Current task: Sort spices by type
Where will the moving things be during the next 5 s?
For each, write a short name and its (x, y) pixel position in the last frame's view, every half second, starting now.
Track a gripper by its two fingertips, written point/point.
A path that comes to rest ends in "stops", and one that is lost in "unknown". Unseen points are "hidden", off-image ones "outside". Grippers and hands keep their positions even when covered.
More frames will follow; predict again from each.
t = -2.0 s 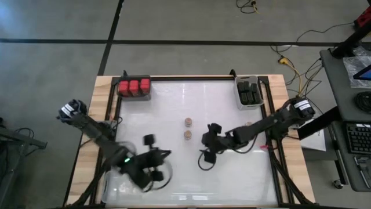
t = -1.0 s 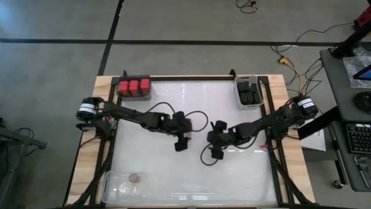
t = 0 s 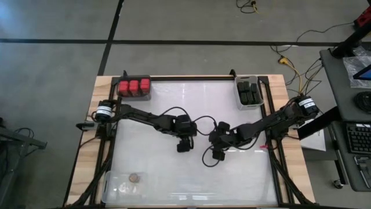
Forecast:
robot's left gripper: (190, 131)/(190, 140) (190, 132)/(190, 138) (176, 147)/(174, 154) (135, 170)/(133, 178) (127, 178)/(124, 186) (124, 177)/(123, 184) (124, 177)/(123, 184) (124, 175)/(123, 183) (124, 175)/(122, 184) (123, 176)/(121, 185) (122, 172)/(121, 182)
robot's right gripper: (210, 148)/(213, 135) (210, 148)/(213, 135) (212, 148)/(214, 135) (201, 151)/(204, 138) (198, 156)/(203, 143) (197, 158)/(202, 145) stops

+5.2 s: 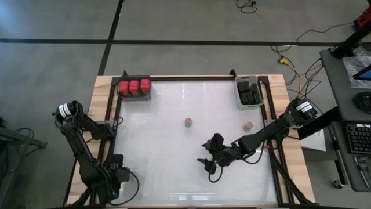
small spice jar with brown lid: (188, 122) (188, 122) (188, 122) (188, 122) (188, 122) (188, 122) (188, 122) (188, 122) (181, 131) (174, 141) (172, 143)
robot's left gripper: (123, 172)/(122, 181) (130, 174)/(128, 184) (145, 165)/(144, 174) (144, 165)/(144, 174) (145, 162)/(144, 170) (140, 160)/(140, 169) (148, 143)/(148, 152) (154, 131)/(155, 139) (163, 135)/(163, 143) (170, 137)/(167, 147) (174, 140)/(168, 149)
robot's right gripper: (197, 159)/(202, 146) (197, 159)/(201, 146) (197, 160)/(201, 147) (197, 161)/(201, 147) (197, 160)/(201, 147) (194, 146)/(197, 133) (196, 125)/(199, 113) (191, 118)/(195, 106) (179, 127)/(182, 115) (179, 137)/(180, 124) (186, 148)/(191, 134)

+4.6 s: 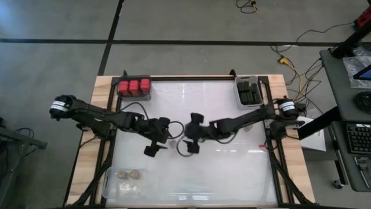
robot's left gripper: (172, 138)/(167, 148) (174, 141)/(168, 150) (177, 142)/(170, 150) (180, 140)/(173, 148) (180, 138)/(174, 146) (179, 138)/(174, 145) (179, 138)/(176, 144) (178, 139)/(174, 145) (164, 164)/(161, 171) (135, 182)/(132, 190) (133, 185)/(133, 193)
robot's right gripper: (182, 139)/(185, 125) (186, 148)/(191, 135) (187, 153)/(193, 140) (188, 158)/(194, 144) (191, 158)/(197, 145) (194, 157)/(200, 144) (194, 158)/(200, 146) (194, 160)/(200, 147) (196, 165)/(201, 151) (195, 168)/(201, 154) (193, 169)/(199, 155)

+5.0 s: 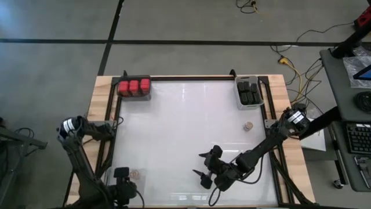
robot's left gripper: (133, 185)/(133, 193) (132, 183)/(132, 190) (134, 184)/(134, 192) (135, 186)/(133, 194) (134, 187)/(132, 194) (135, 188)/(132, 196) (135, 188)/(132, 197) (135, 186)/(132, 196) (136, 171)/(134, 182) (159, 162)/(160, 172) (179, 170)/(178, 179)
robot's right gripper: (193, 169)/(199, 155) (193, 170)/(199, 156) (193, 170)/(199, 156) (193, 170)/(199, 156) (193, 170)/(199, 156) (193, 170)/(199, 156) (193, 170)/(199, 156) (193, 170)/(199, 156) (205, 148)/(213, 136) (228, 129)/(239, 122) (240, 128)/(249, 118)

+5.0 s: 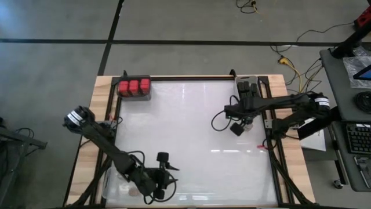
small spice jar with brown lid: (248, 126) (246, 124) (245, 122) (244, 119) (236, 118) (211, 129) (196, 137) (192, 138) (192, 139) (192, 139) hidden
robot's left gripper: (179, 170)/(178, 179) (184, 169)/(184, 177) (186, 168)/(186, 176) (182, 167)/(183, 175) (174, 162)/(174, 169) (162, 163)/(162, 169) (161, 164)/(161, 171) (166, 157)/(168, 166) (182, 131)/(189, 141) (184, 128)/(192, 137) (189, 129)/(198, 138)
robot's right gripper: (240, 128)/(249, 118) (252, 131)/(253, 119) (250, 131)/(251, 119) (249, 131)/(250, 124) (224, 122)/(230, 120) (202, 132)/(208, 130) (191, 140)/(197, 138) (189, 135)/(197, 131) (212, 126)/(218, 115) (224, 127)/(230, 118) (227, 130)/(232, 119)

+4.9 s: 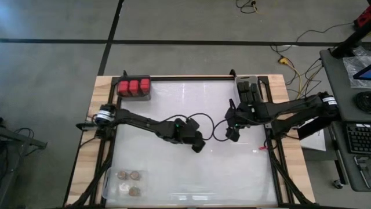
robot's left gripper: (190, 129)/(200, 138) (188, 131)/(198, 140) (189, 134)/(197, 141) (189, 134)/(197, 141) (189, 134)/(197, 141) (190, 136)/(195, 140) (188, 137)/(195, 144) (189, 138)/(194, 142) (179, 146)/(181, 152) (146, 172)/(146, 181) (122, 185)/(121, 194)
robot's right gripper: (227, 129)/(232, 118) (228, 130)/(232, 119) (228, 130)/(232, 119) (228, 130)/(232, 120) (228, 131)/(232, 120) (228, 130)/(232, 121) (228, 131)/(232, 120) (228, 130)/(232, 121) (228, 134)/(231, 123) (214, 151)/(215, 140) (193, 172)/(195, 161)

